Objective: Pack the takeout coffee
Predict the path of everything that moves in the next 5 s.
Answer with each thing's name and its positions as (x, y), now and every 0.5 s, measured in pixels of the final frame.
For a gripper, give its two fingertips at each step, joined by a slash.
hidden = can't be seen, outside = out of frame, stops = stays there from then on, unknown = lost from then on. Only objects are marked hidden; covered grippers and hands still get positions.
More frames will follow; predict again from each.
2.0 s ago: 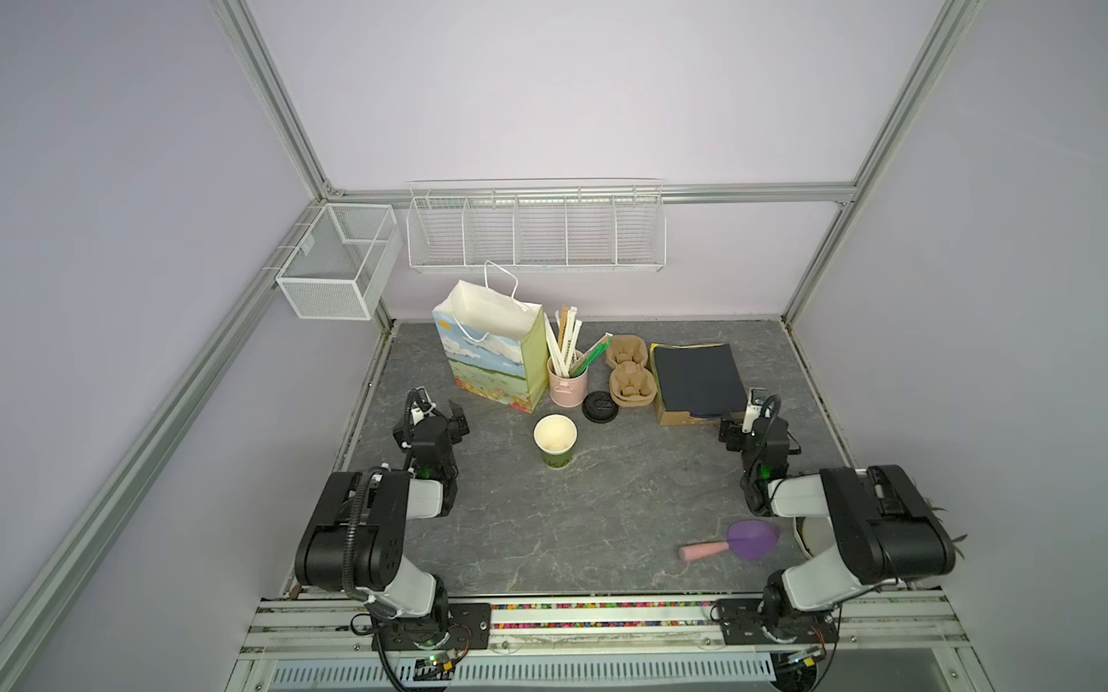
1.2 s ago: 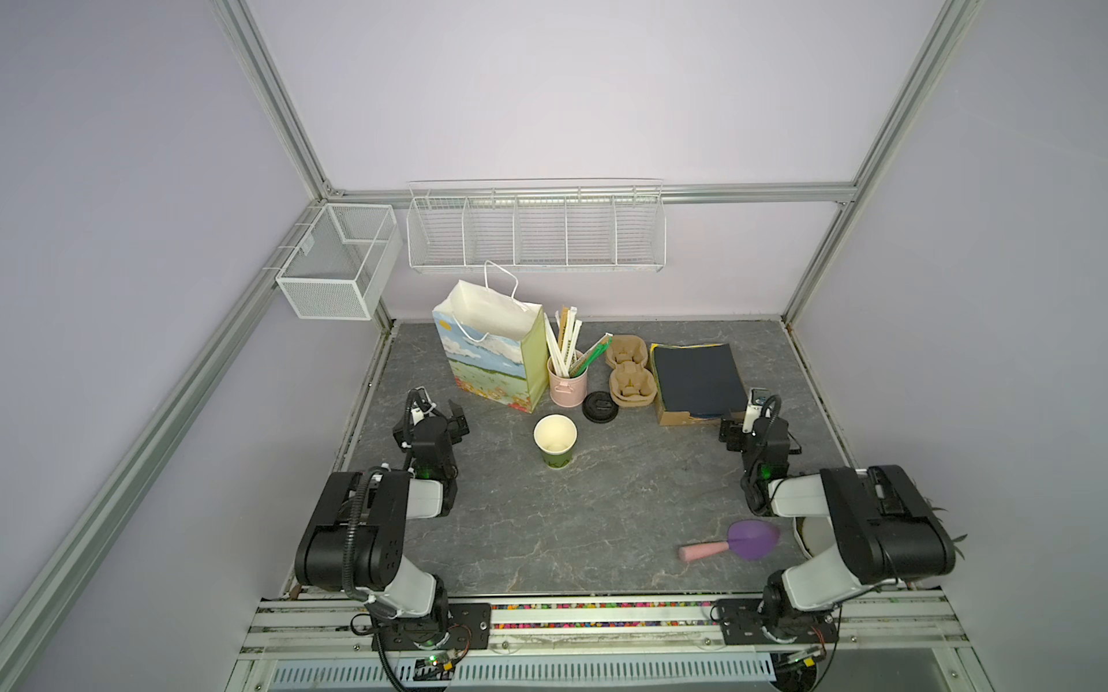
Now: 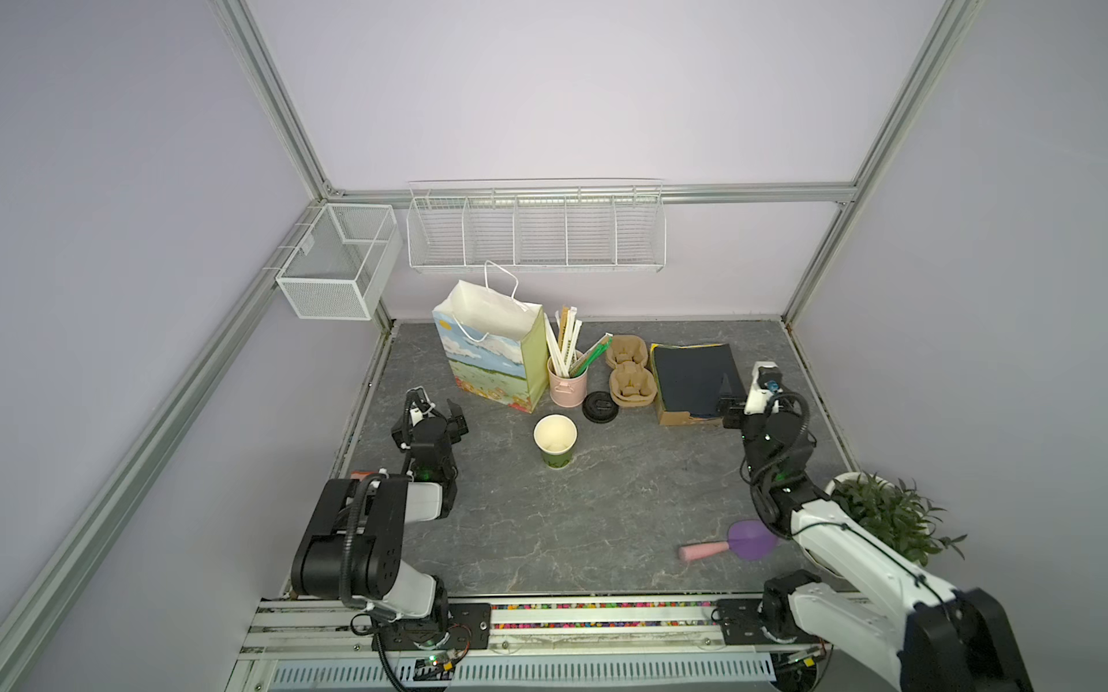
green paper cup: (556, 441) (556, 441) (556, 441) (556, 441) (556, 441) (558, 440) (568, 437) (604, 455) (630, 481) stops
robot's left gripper: (406, 417)/(449, 403) (402, 397)/(443, 372) (436, 416)/(466, 397) (492, 412)/(527, 398) (513, 427)/(542, 420) (527, 433)/(544, 429) (542, 432)/(544, 432) (590, 449)/(591, 449) (607, 473)/(615, 473) (579, 430)/(616, 433) (458, 402)/(509, 396)
robot's right gripper: (724, 375)/(768, 377) (728, 366)/(765, 380) (699, 384)/(735, 392) (665, 407)/(702, 406) (656, 417)/(694, 412) (655, 419)/(694, 413) (655, 419)/(694, 413) (666, 414)/(707, 409) (676, 407)/(719, 404) (671, 411)/(712, 407) (620, 411)/(658, 400)

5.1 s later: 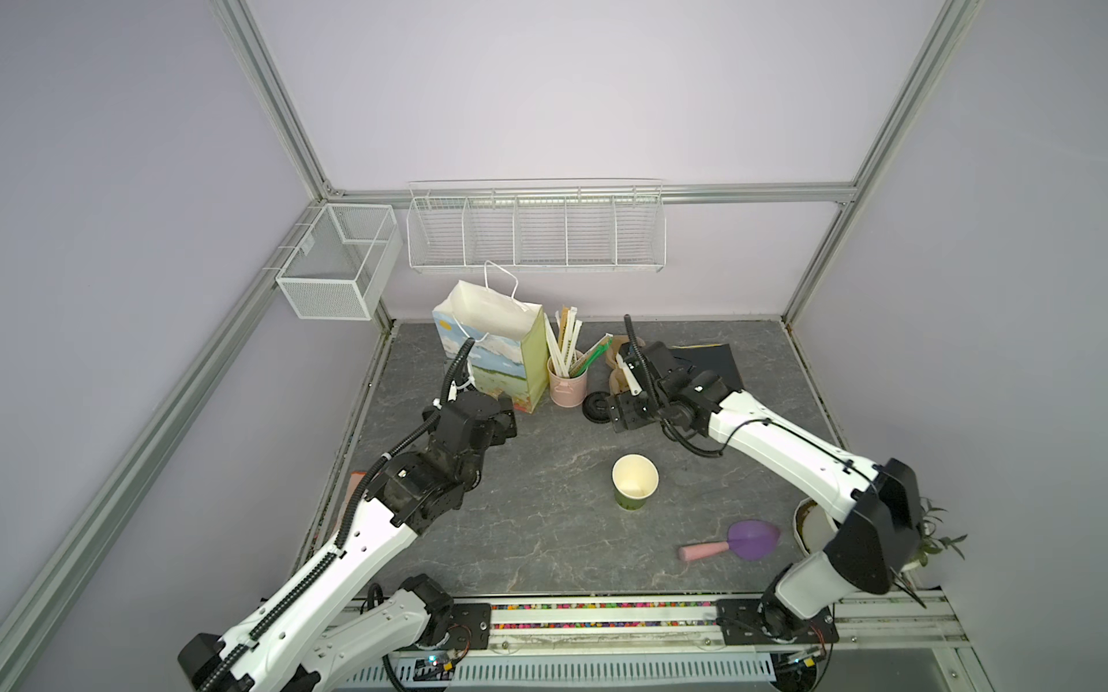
robot's left gripper: (451, 402)/(503, 396) (420, 401)/(474, 388) stops
robot's right gripper: (608, 411)/(646, 398) (582, 430)/(614, 411) (580, 430)/(609, 410) (587, 418)/(617, 402) (588, 413)/(620, 399) (587, 414)/(616, 402) (589, 424)/(615, 412) stops

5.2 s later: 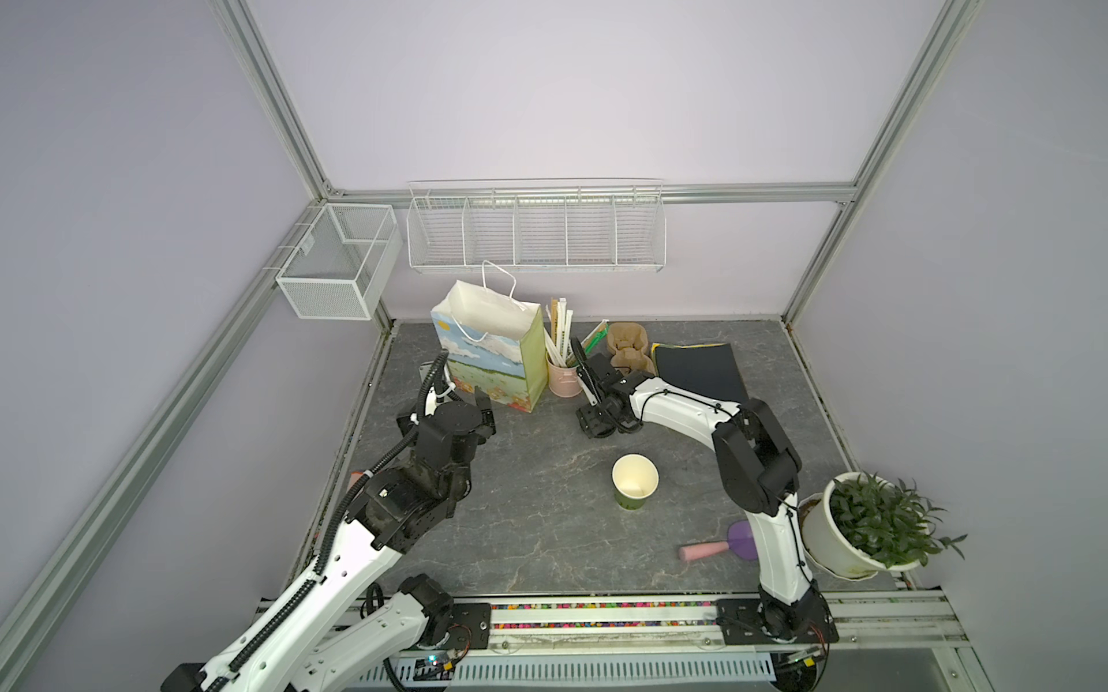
black cup lid: (597, 420) (607, 419) (630, 452) (635, 463) (634, 467) stops
robot's right gripper: (585, 425)/(611, 412) (592, 417)/(620, 402) (621, 463)/(650, 443) (625, 480)/(654, 460) stops

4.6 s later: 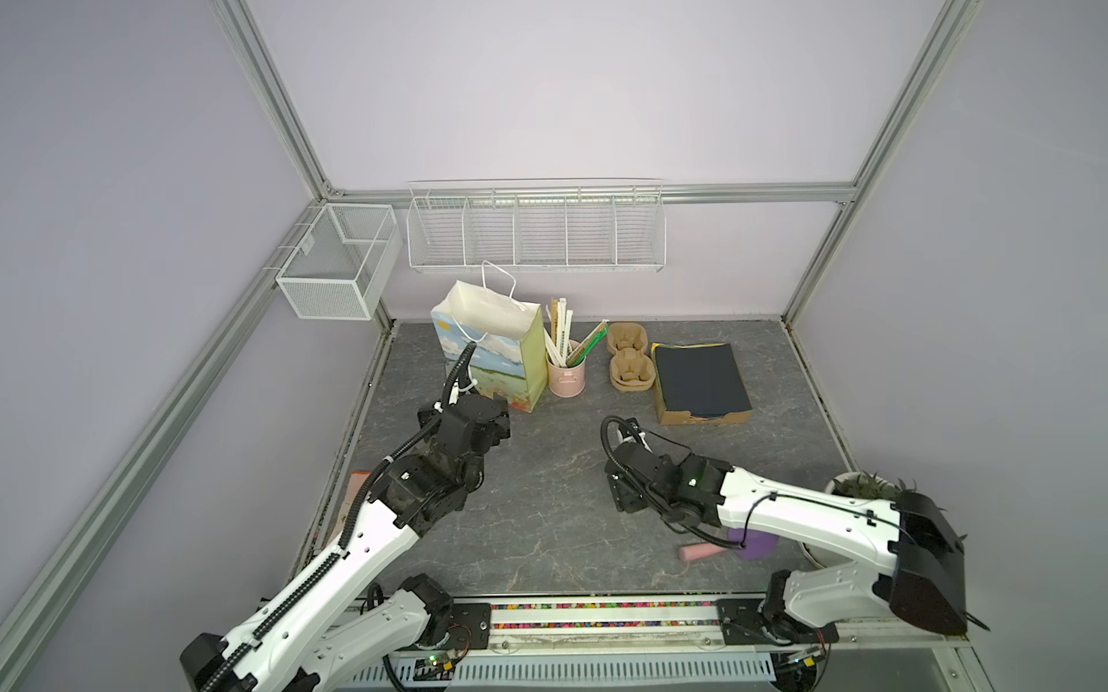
robot's left gripper: (442, 401)/(494, 397) (442, 402)/(495, 397) (444, 402)/(496, 398) (445, 402)/(498, 399) (461, 404)/(512, 404) (549, 442)/(589, 452) (590, 495)/(625, 503) (603, 502)/(636, 508) (599, 504)/(630, 508) (600, 499)/(630, 500) (602, 497)/(631, 497)
robot's right gripper: (615, 483)/(649, 470) (621, 480)/(656, 465) (619, 471)/(654, 456) (614, 481)/(648, 464) (620, 473)/(645, 460) (635, 467)/(640, 465) (630, 471)/(632, 470) stops

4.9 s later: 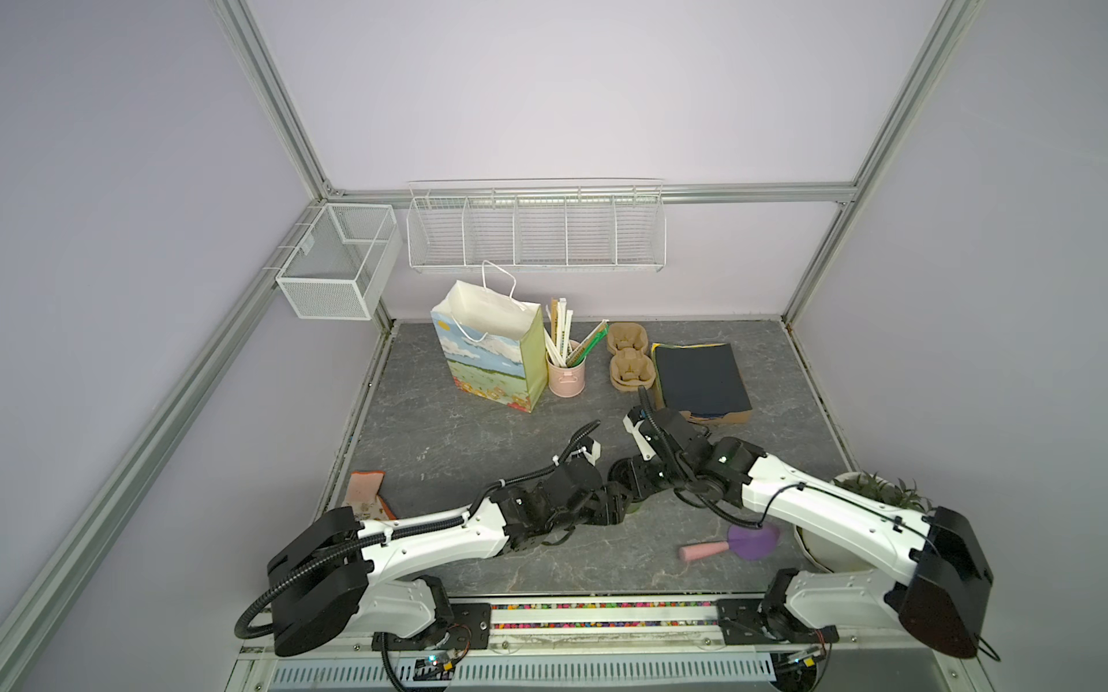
robot's left gripper: (601, 496)/(630, 497) (603, 501)/(630, 501) (601, 499)/(627, 499) (607, 503)/(625, 503) (580, 500)/(608, 501) (570, 484)/(601, 485) (576, 478)/(608, 480) (589, 475)/(622, 478) (590, 478)/(623, 481) (595, 477)/(628, 479) (599, 479)/(631, 479)
robot's right gripper: (628, 473)/(629, 473) (627, 472)/(629, 471) (626, 472)/(627, 472) (624, 475)/(625, 475) (624, 475)/(626, 475) (627, 476)/(628, 476) (625, 463)/(627, 462) (658, 478)/(663, 476) (655, 481)/(659, 480) (651, 478)/(654, 478) (652, 472)/(654, 472)

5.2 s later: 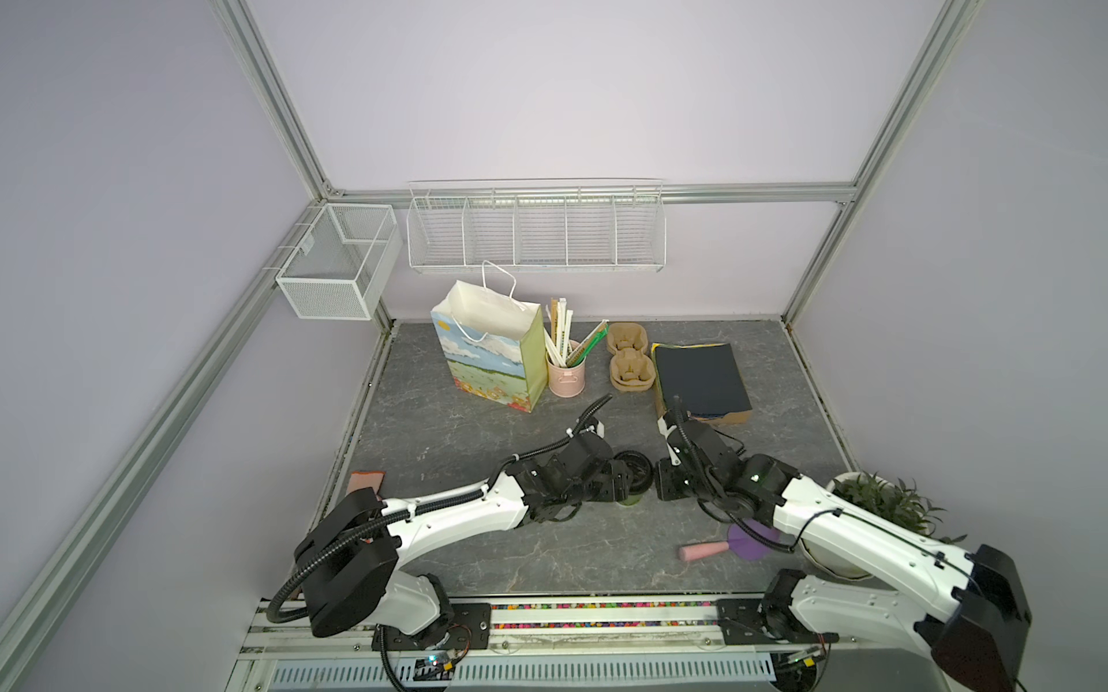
green paper cup: (632, 477) (631, 481) (628, 481) (628, 481) (628, 481) (628, 481) (630, 479) (681, 461) (714, 449) (721, 447) (728, 446)
black cup lid: (634, 471) (633, 474) (630, 472) (630, 472) (630, 472) (630, 472) (630, 471) (683, 452) (718, 440) (725, 439) (733, 437)
robot's left gripper: (597, 478)/(630, 478) (589, 459)/(625, 463) (501, 409)/(541, 405) (456, 423)/(499, 419) stops
robot's right gripper: (653, 473)/(657, 472) (640, 455)/(661, 450) (619, 479)/(652, 463) (608, 484)/(642, 462) (613, 481)/(649, 459) (613, 482)/(646, 463) (617, 480)/(646, 464) (654, 459)/(685, 450) (723, 438)/(756, 441) (726, 431)/(758, 437) (718, 426)/(759, 434)

